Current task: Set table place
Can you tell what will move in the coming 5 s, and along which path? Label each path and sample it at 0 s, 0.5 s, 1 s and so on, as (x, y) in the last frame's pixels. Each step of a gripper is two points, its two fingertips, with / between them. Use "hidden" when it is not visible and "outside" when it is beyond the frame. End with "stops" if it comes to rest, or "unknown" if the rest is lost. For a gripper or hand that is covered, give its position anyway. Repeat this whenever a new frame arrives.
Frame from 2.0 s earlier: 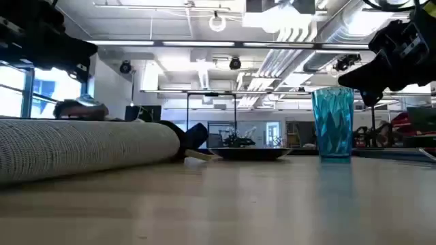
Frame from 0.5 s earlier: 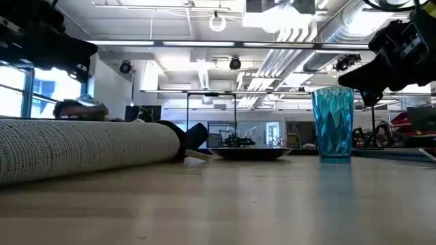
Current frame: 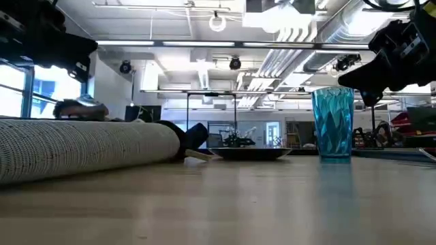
grey woven placemat: (80, 147) (80, 147) (80, 147) (80, 147) (80, 149) (82, 148) (97, 134) (105, 114) (128, 109) (131, 113) (132, 119)
left gripper: (84, 82)/(97, 46) (89, 76)/(118, 52) (85, 99)/(105, 93) (88, 131)/(95, 133) (88, 147)/(95, 149) (88, 149)/(95, 151) (118, 98)/(123, 99) (139, 56)/(144, 56) (181, 26)/(186, 24) (192, 16)/(197, 15) (188, 17)/(193, 15)
right gripper: (369, 106)/(338, 80) (369, 106)/(338, 80) (369, 106)/(338, 80) (369, 106)/(338, 80) (369, 106)/(338, 80) (369, 106)/(338, 80) (369, 106)/(338, 80) (367, 103)/(337, 73) (360, 83)/(336, 37) (310, 70)/(291, 54) (267, 75)/(260, 74)

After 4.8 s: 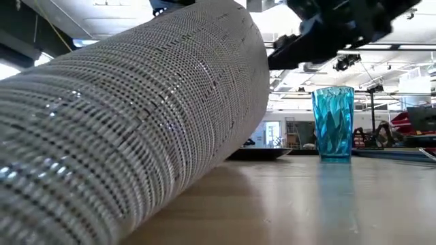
grey woven placemat: (128, 120) (137, 119) (165, 97) (181, 84) (183, 92) (201, 103) (212, 107) (205, 97) (210, 135) (215, 172) (219, 195)
left gripper: (193, 16)/(199, 14) (179, 19)/(184, 17) outside outside outside outside outside outside outside outside (90, 41)/(94, 42)
right gripper: (267, 67)/(258, 64) (268, 87)/(264, 89) (284, 47)/(280, 49) (318, 18)/(314, 18) (363, 27)/(358, 25) (379, 33)/(373, 31) outside (395, 57)/(389, 55) (399, 96)/(394, 95) (404, 135)/(398, 134) (408, 163)/(402, 162)

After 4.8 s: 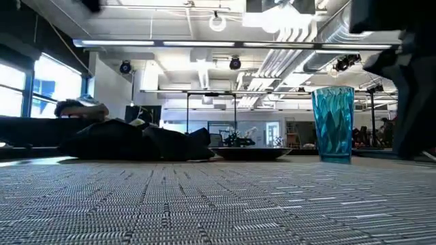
left gripper: (91, 12)/(98, 10) (89, 86)/(89, 91) (87, 160)/(80, 171) (75, 154)/(62, 159) (43, 155)/(21, 160) (53, 149)/(33, 153) (90, 138)/(79, 141) (113, 134)/(108, 135) (118, 133)/(113, 134) (134, 99)/(130, 101) (141, 122)/(129, 126)
right gripper: (406, 158)/(401, 157) (411, 170)/(404, 169) (417, 182)/(407, 181) (426, 180)/(417, 179) (426, 180)/(416, 178) (392, 169)/(383, 166) (344, 150)/(338, 148) (314, 144)/(309, 141) (303, 147)/(298, 142) (261, 111)/(256, 106) (263, 117)/(259, 112)

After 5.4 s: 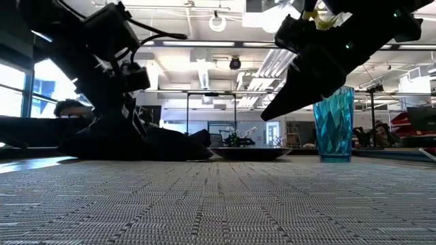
black cloth napkin: (138, 143) (139, 143) (152, 137) (166, 127) (168, 127) (175, 126) (186, 126) (189, 134) (192, 140) (193, 134) (208, 90)
left gripper: (146, 141)/(128, 146) (137, 141)/(127, 144) (154, 107)/(148, 109) (186, 72)/(181, 76) (187, 73)/(182, 77) (182, 71)/(178, 75) (168, 77)/(164, 80) (168, 112)/(162, 114) (166, 133)/(159, 135) (157, 103)/(151, 105) outside
right gripper: (265, 121)/(261, 117) (265, 121)/(261, 117) (251, 106)/(245, 101) (218, 81)/(209, 75) (197, 98)/(189, 95) (234, 133)/(226, 131) (266, 129)/(260, 128) (277, 139)/(271, 136) (288, 144)/(282, 141) (298, 133)/(292, 131) (308, 45)/(302, 43)

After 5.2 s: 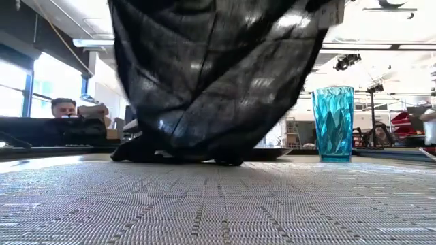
black cloth napkin: (213, 72) (223, 72) (210, 72) (217, 75) (223, 86) (223, 127) (234, 146) (245, 165) (241, 149) (238, 170) (214, 189)

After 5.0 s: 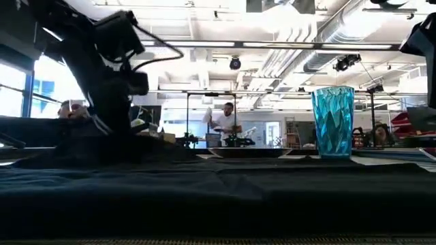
left gripper: (124, 146)/(114, 147) (136, 146)/(128, 148) (149, 146)/(141, 148) (113, 143)/(106, 145) (85, 138)/(79, 139) (87, 130)/(82, 131) (89, 123)/(84, 124) (90, 127)/(84, 129) (102, 137)/(94, 141) (114, 148)/(103, 154) (121, 154)/(109, 162)

